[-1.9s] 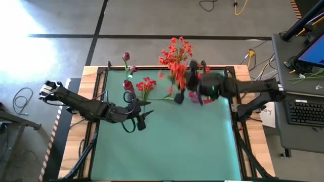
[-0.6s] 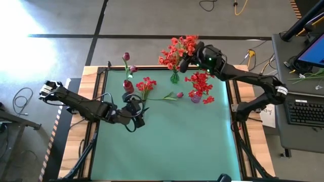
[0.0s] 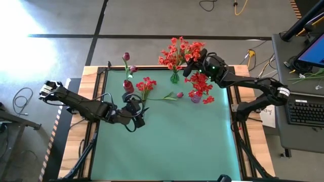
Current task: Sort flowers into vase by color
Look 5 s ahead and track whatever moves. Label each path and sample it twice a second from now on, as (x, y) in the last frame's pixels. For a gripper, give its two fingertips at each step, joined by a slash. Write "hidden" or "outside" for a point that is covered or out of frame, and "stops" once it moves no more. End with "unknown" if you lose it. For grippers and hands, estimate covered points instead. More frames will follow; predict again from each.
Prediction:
orange flower bunch: (191, 56) (191, 56) (191, 54) (185, 53) (185, 53) (183, 53) (183, 52) (183, 52) (183, 54) (181, 56) (181, 57)
robot's right gripper: (182, 54)/(183, 54) (182, 55)/(183, 55) (183, 54)/(183, 54) (178, 53)/(179, 53) (178, 55)/(179, 55) (177, 59)/(181, 56) (178, 56)/(181, 53) (179, 54)/(179, 54) (178, 56)/(178, 56) (177, 60)/(177, 59) (176, 60)/(178, 59)

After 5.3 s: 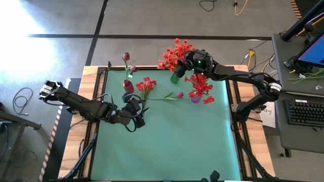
robot's left gripper: (146, 101)/(149, 107) (146, 101)/(149, 107) (146, 101)/(149, 107) (146, 101)/(149, 107) (146, 101)/(149, 107) (146, 101)/(149, 107) (148, 105)/(151, 110) (149, 115)/(152, 120) (148, 114)/(152, 119) (163, 108)/(163, 115) (164, 102)/(164, 108)
robot's right gripper: (176, 60)/(179, 58) (177, 59)/(179, 57) (178, 58)/(178, 58) (178, 61)/(178, 61) (177, 62)/(178, 61) (178, 62)/(181, 59) (180, 63)/(184, 59) (185, 66)/(188, 61) (185, 93)/(185, 86) (189, 112)/(187, 105) (189, 115)/(187, 108)

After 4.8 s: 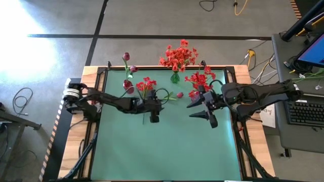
purple tulip: (168, 97) (168, 97) (168, 98) (168, 98) (168, 98) (168, 98) (168, 99) (168, 98) (166, 98) (166, 106) (167, 114)
red flower bunch: (145, 94) (146, 94) (146, 94) (147, 94) (147, 95) (148, 95) (148, 95) (148, 95) (145, 96) (141, 100) (137, 104)
robot's left gripper: (163, 102)/(164, 107) (164, 98)/(165, 104) (164, 99)/(165, 103) (166, 103)/(166, 104) (165, 105)/(166, 109) (165, 98)/(166, 105) (164, 97)/(165, 104) (165, 100)/(165, 101) (162, 101)/(162, 101) (161, 107)/(161, 107) (162, 115)/(162, 115)

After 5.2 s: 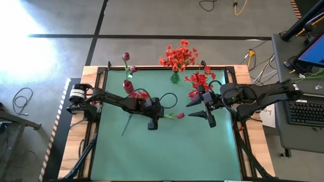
purple tulip: (167, 116) (168, 117) (168, 120) (169, 121) (171, 121) (160, 108) (137, 82) (124, 67) (115, 62) (114, 59) (116, 58)
robot's left gripper: (162, 116)/(162, 116) (163, 118)/(163, 119) (161, 116)/(160, 122) (161, 120)/(161, 123) (162, 121)/(162, 121) (162, 114)/(162, 114) (139, 83)/(139, 83) (127, 72)/(127, 72) (120, 67)/(120, 67) (119, 63)/(119, 63) (120, 60)/(120, 60)

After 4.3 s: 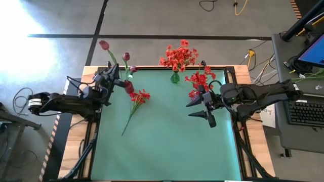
purple tulip: (113, 60) (115, 58) (117, 57) (118, 57) (123, 67) (127, 67) (130, 67) stops
robot's left gripper: (117, 64)/(117, 64) (120, 61)/(120, 61) (120, 61)/(120, 61) (121, 61)/(121, 61) (120, 62)/(124, 63) (120, 67)/(126, 69) (118, 78)/(124, 80) (125, 100)/(130, 104) (141, 121)/(143, 126) (146, 136)/(147, 141) (138, 127)/(142, 132)

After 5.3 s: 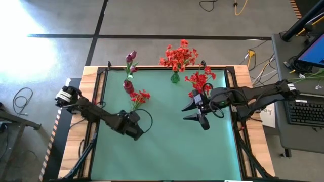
red flower bunch: (136, 105) (136, 104) (136, 104) (136, 104) (145, 111) (160, 140) (160, 146) (161, 138) (163, 131) (166, 126) (169, 121)
robot's left gripper: (133, 121)/(137, 125) (132, 114)/(137, 118) (129, 111)/(134, 115) (131, 112)/(134, 114) (137, 115)/(137, 115) (155, 137)/(155, 137) (154, 139)/(154, 139) (155, 132)/(155, 132) (159, 129)/(159, 129) (159, 125)/(160, 128) (160, 124)/(160, 132)
robot's right gripper: (184, 118)/(182, 111) (182, 119)/(181, 112) (180, 119)/(179, 113) (180, 119)/(179, 113) (182, 125)/(180, 118) (184, 136)/(182, 129) (171, 145)/(168, 137) (161, 142)/(158, 131) (156, 136)/(155, 124) (155, 131)/(155, 128) (159, 126)/(159, 125)

